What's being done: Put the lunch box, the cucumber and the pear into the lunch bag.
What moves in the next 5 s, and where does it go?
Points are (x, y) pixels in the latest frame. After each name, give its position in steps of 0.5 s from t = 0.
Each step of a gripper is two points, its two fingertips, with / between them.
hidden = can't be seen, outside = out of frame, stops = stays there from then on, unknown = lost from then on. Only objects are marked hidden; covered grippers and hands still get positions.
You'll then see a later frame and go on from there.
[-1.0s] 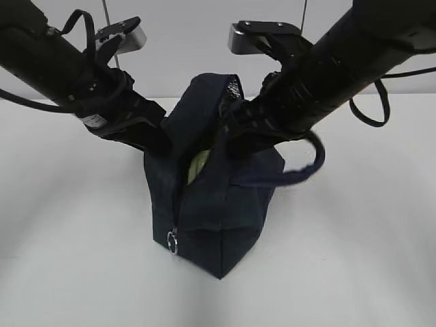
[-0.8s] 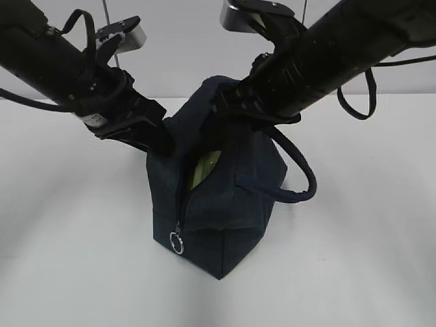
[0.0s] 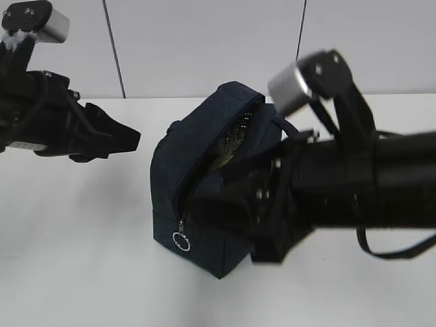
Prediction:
navy lunch bag: (217, 180) (217, 180) (217, 180) (217, 180) (217, 180) (217, 180) (217, 180) (217, 180) (219, 181) (212, 185) (212, 190)
robot's left gripper: (125, 136)/(138, 140) (118, 138)/(131, 143) (121, 134)/(134, 137) (121, 134)/(134, 137) (121, 134)/(134, 138) (121, 135)/(134, 137) (121, 135)/(134, 137) (121, 135)/(134, 138) (109, 141)/(118, 144) (144, 175)/(147, 183) (163, 197)/(164, 198)
robot's right gripper: (190, 206)/(217, 180) (202, 311)/(220, 280) (192, 323)/(210, 291) outside/(235, 303) (193, 280)/(216, 257) (167, 267)/(190, 248) (179, 257)/(179, 257) (177, 226)/(177, 226) (188, 185)/(188, 185) (178, 156)/(178, 156) (178, 153)/(178, 153)

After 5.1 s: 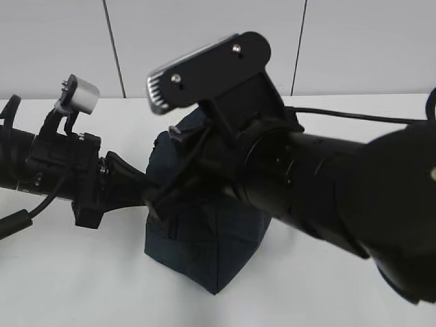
robot's left gripper: (164, 196)/(164, 197) (164, 196)/(164, 196) (163, 197)/(163, 197) (158, 199)/(161, 203) (80, 181)/(88, 189) outside outside stops
robot's right gripper: (182, 141)/(182, 141) (259, 64)/(259, 64) (277, 97)/(277, 97) (263, 94)/(286, 97) (284, 44)/(312, 44) (407, 181)/outside outside outside stops

